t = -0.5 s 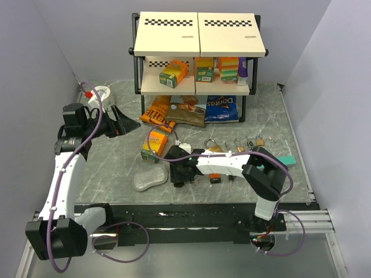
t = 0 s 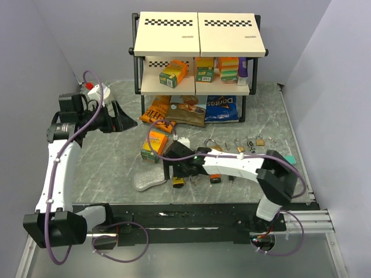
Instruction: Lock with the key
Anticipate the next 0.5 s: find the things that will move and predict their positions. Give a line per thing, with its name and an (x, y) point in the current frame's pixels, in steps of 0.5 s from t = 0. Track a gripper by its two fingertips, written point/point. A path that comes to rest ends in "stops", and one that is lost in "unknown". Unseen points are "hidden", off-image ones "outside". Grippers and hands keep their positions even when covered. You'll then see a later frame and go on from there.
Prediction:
robot's left gripper: (123, 124)/(136, 123) (111, 126)/(128, 126)
robot's right gripper: (167, 176)/(186, 174) (207, 116)/(226, 114)

